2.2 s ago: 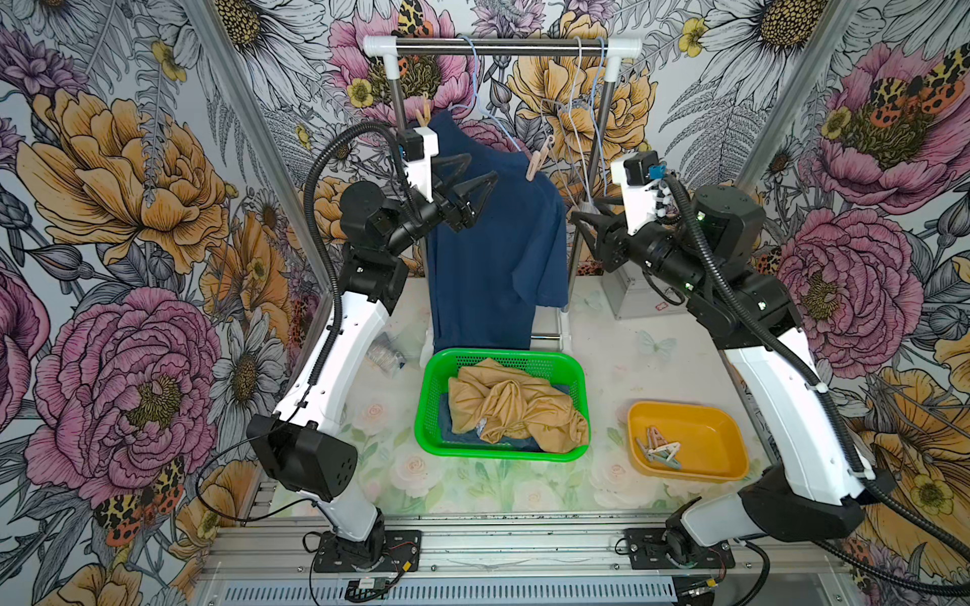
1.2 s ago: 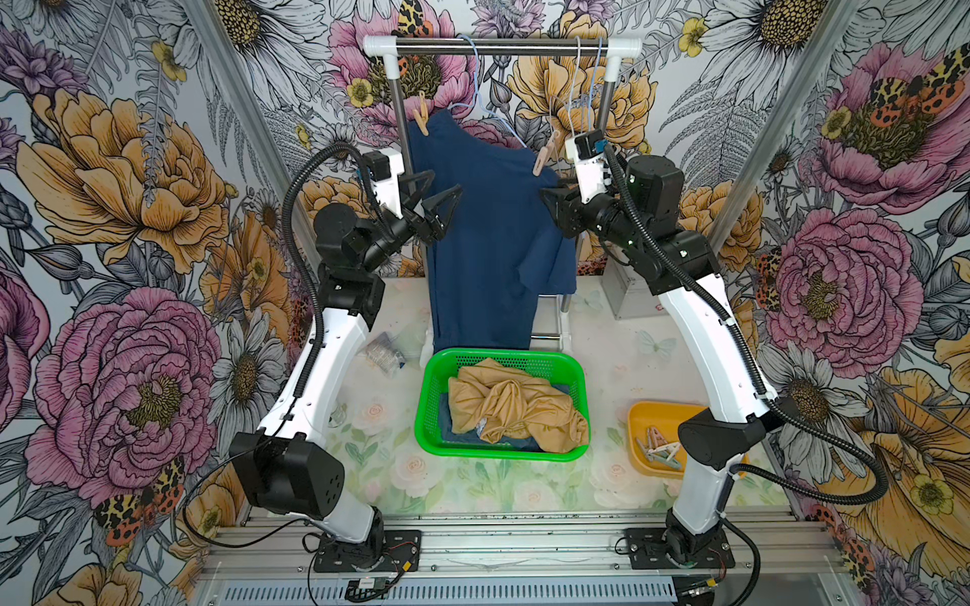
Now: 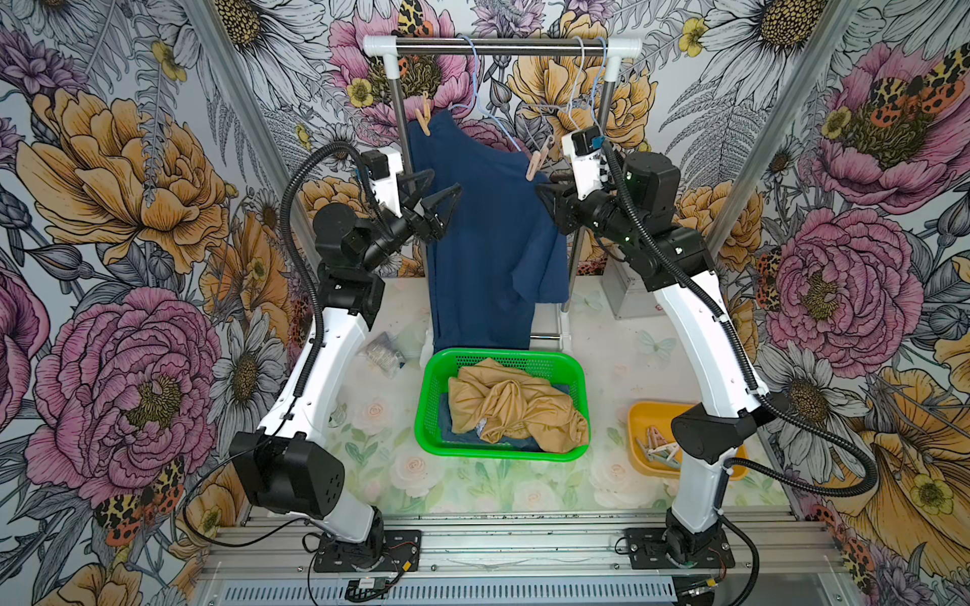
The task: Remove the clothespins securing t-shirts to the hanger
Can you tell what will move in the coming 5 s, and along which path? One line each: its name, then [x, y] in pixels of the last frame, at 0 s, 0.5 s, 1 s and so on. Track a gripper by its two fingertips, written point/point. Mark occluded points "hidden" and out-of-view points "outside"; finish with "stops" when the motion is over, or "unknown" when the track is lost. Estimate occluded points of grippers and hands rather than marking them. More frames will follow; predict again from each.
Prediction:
navy blue t-shirt: [491, 236] [491, 236] [491, 236] [491, 236] [491, 236] [494, 234] [500, 233] [505, 226] [509, 232] [520, 238] [535, 238]
light blue wire hanger: [479, 121] [479, 121] [479, 121] [478, 120] [475, 118] [479, 116] [488, 114] [490, 97] [499, 109] [514, 115] [529, 109]
pale pink clothespin: [537, 161] [535, 162] [534, 162] [535, 157] [536, 149] [542, 142] [550, 138] [556, 124] [570, 135] [597, 141] [632, 135]
orange clothespin: [423, 117] [423, 117] [423, 117] [423, 122] [422, 129] [426, 132] [435, 129] [427, 117] [435, 127] [440, 133] [444, 132]
white wire hanger: [573, 118] [573, 118] [573, 118] [573, 118] [573, 118] [574, 120] [576, 126] [576, 129] [576, 133] [579, 139] [582, 144]
robot's left gripper: [433, 172]/[459, 187] [433, 142]/[458, 157] [428, 122]/[453, 137] [420, 123]/[445, 138] [412, 137]/[438, 150] [411, 140]/[437, 152] [413, 136]/[439, 150] [417, 135]/[443, 148] [418, 142]/[444, 154] [422, 171]/[447, 184] [416, 202]/[443, 216]
robot's right gripper: [537, 187]/[551, 180] [536, 187]/[543, 183] [539, 185]/[541, 184] [541, 179]/[543, 178] [541, 167]/[543, 166] [547, 159]/[549, 158] [557, 156]/[559, 155] [566, 142]/[568, 142] [578, 155]/[580, 154] [606, 166]/[608, 165] [640, 162]/[642, 160]

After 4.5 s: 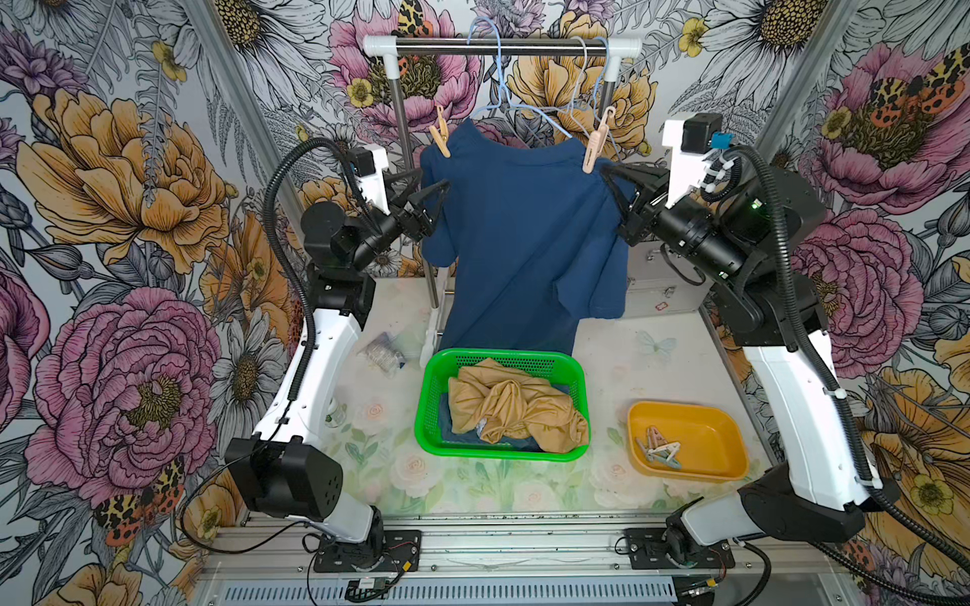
navy blue t-shirt: [520, 238] [535, 238] [518, 221] [515, 218] [516, 220] [522, 213] [525, 204] [527, 258] [524, 324] [519, 342] [514, 361]
light blue wire hanger: [514, 115] [529, 109] [508, 88] [505, 83] [507, 87] [513, 81] [522, 60] [518, 114] [503, 220] [500, 255] [496, 288]
pale pink clothespin: [597, 141] [632, 135] [609, 106] [609, 100] [611, 104] [620, 103] [641, 87] [634, 143] [593, 235] [582, 270] [573, 301]
orange clothespin: [440, 133] [444, 132] [420, 120] [414, 118] [416, 119] [418, 107] [420, 80] [422, 137] [429, 235] [430, 266] [427, 296]
robot's left gripper: [421, 171]/[447, 184] [416, 202]/[443, 216] [417, 234]/[445, 246] [417, 267]/[443, 277] [461, 297]/[463, 298] [467, 267]/[467, 267] [473, 274]/[474, 274] [470, 304]/[475, 310] [452, 337]/[480, 361] [437, 347]/[470, 371] [424, 302]/[462, 323]
robot's right gripper: [606, 166]/[608, 165] [640, 162]/[642, 160] [622, 129]/[624, 128] [621, 123]/[623, 122] [620, 131]/[622, 130] [628, 133]/[630, 132] [641, 123]/[643, 121] [650, 161]/[652, 159] [596, 264]/[598, 262] [592, 287]/[593, 286] [576, 319]/[577, 318]

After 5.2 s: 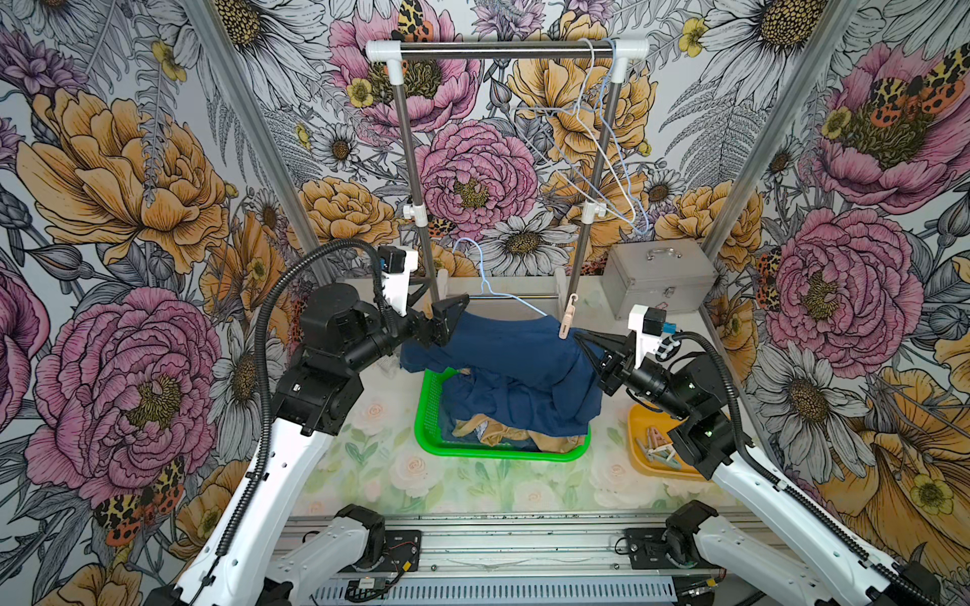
navy blue t-shirt: [512, 370] [512, 374] [513, 374] [516, 375] [517, 382] [517, 391] stops
light blue wire hanger: [494, 303] [497, 308] [499, 308] [498, 309] [497, 319] [499, 335] stops
pale pink clothespin: [568, 315] [573, 325] [573, 326] [571, 328] [567, 338] [568, 355] [568, 355] [568, 357] [569, 358] [585, 359] [648, 385]
robot's left gripper: [432, 281]/[467, 298] [477, 271]/[501, 281] [492, 276]/[501, 279] [493, 277]/[494, 277] [494, 293]/[495, 294] [501, 310]/[502, 311] stops
robot's right gripper: [575, 334]/[576, 332] [580, 342]/[581, 341] [580, 343]/[581, 341] [572, 353]/[580, 343] [588, 341]/[612, 315] [579, 375]/[598, 346] [566, 379]/[581, 350] [560, 371]/[569, 349] [566, 365]/[569, 359] [582, 352]/[585, 346] [642, 388]/[647, 383]

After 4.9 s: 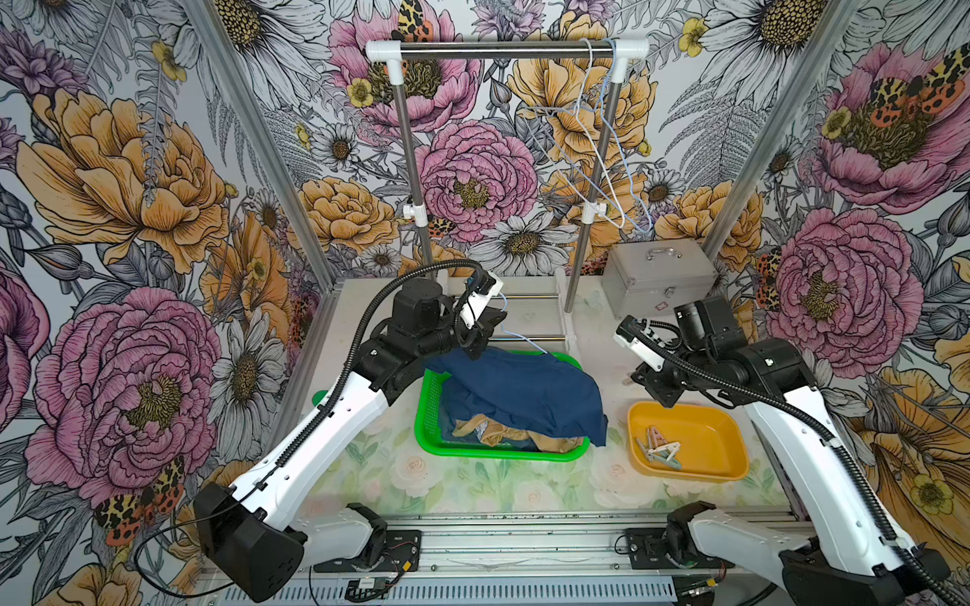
light blue wire hanger: [499, 338] [498, 338] [499, 339] [501, 339] [502, 340] [504, 342] [510, 343] stops
pale pink clothespin: [641, 373] [656, 418] [652, 435] [648, 436] stops
robot's left gripper: [503, 313]/[504, 314] [499, 316]/[500, 317] [503, 316]/[504, 317] [508, 319]/[509, 320] [508, 320]/[509, 321] [512, 321]/[513, 322] [516, 321]/[517, 322] [524, 326]/[524, 327] [523, 326]/[524, 327] [519, 324]/[521, 326] [476, 309]/[501, 333]
robot's right gripper: [635, 378]/[639, 372] [662, 415]/[666, 411] [655, 431]/[659, 427] [652, 432]/[662, 425] [654, 425]/[672, 412] [642, 400]/[663, 383] [598, 350]/[623, 322] [535, 344]/[547, 322] [511, 343]/[516, 330] [506, 340]/[506, 338] [507, 338]/[508, 336]

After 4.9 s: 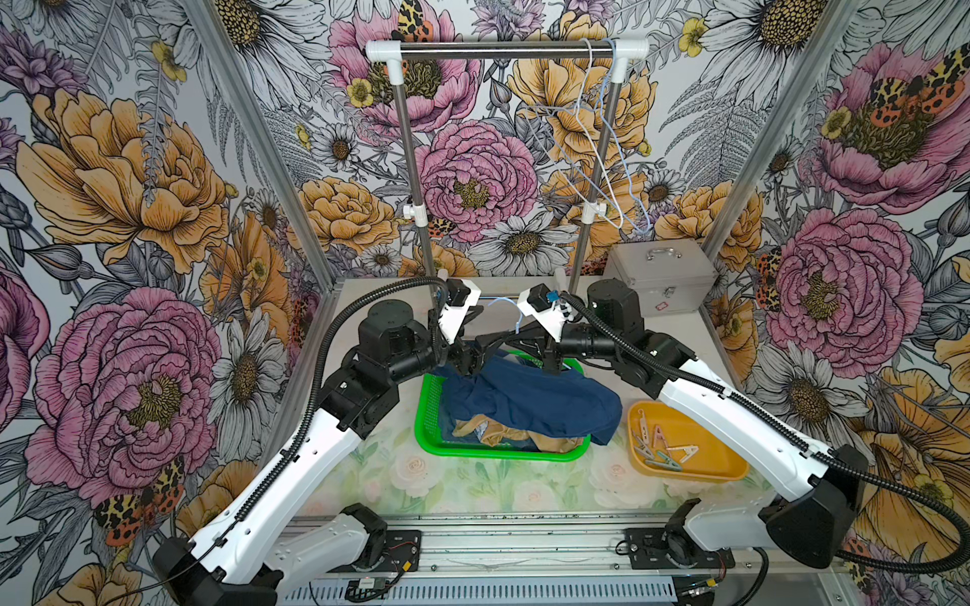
light blue wire hanger: [514, 344] [523, 335] [527, 349] [527, 354] [527, 350] [526, 344] [511, 345] [488, 348] [509, 359] [512, 367] [512, 368]
orange clothespin: hidden [458, 329] [464, 350] [465, 357] [461, 353] [455, 349] [450, 349] [446, 353] [466, 360] [473, 357] [490, 354]
robot's left gripper: [482, 309]/[506, 333] [437, 318]/[464, 346] [442, 334]/[457, 375] [469, 345]/[475, 384] [471, 356]/[473, 374] [461, 351]/[463, 359] [432, 338]/[436, 346] [434, 336]/[440, 345] [462, 351]/[468, 359] [470, 351]/[477, 357] [476, 341]/[484, 345]
robot's right gripper: [506, 339]/[507, 337] [519, 331]/[519, 329] [524, 346]/[525, 344] [525, 349]/[525, 347] [525, 350]/[525, 348] [524, 346]/[524, 343] [500, 331]/[501, 329] [474, 349]/[475, 348] [495, 358]/[496, 357] [511, 366]/[520, 356] [528, 373]/[541, 352]

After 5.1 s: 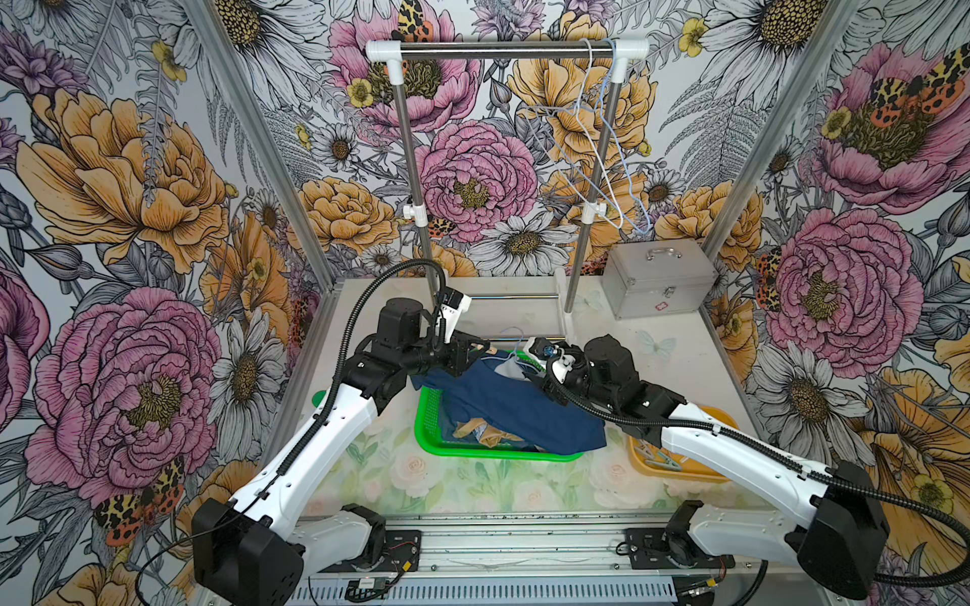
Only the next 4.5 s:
orange clothespin: [494, 353] [492, 343] [489, 340] [488, 339] [504, 338] [526, 336] hidden hidden hidden hidden
robot's left gripper: [481, 341]/[489, 346] [489, 335]/[497, 338] [491, 334]/[499, 337] [490, 331]/[501, 335] [485, 328]/[502, 336] [515, 361]/[532, 377] [547, 370]/[563, 394] [577, 378]/[591, 404] [587, 381]/[600, 408] [579, 379]/[592, 405]
robot's right gripper: [525, 371]/[539, 348] [502, 359]/[515, 334] [495, 344]/[503, 330] [493, 340]/[496, 334] [510, 343]/[513, 337] [566, 352]/[569, 347] [623, 371]/[627, 366] [672, 403]/[677, 399] [667, 438]/[671, 434] [664, 456]/[667, 450]

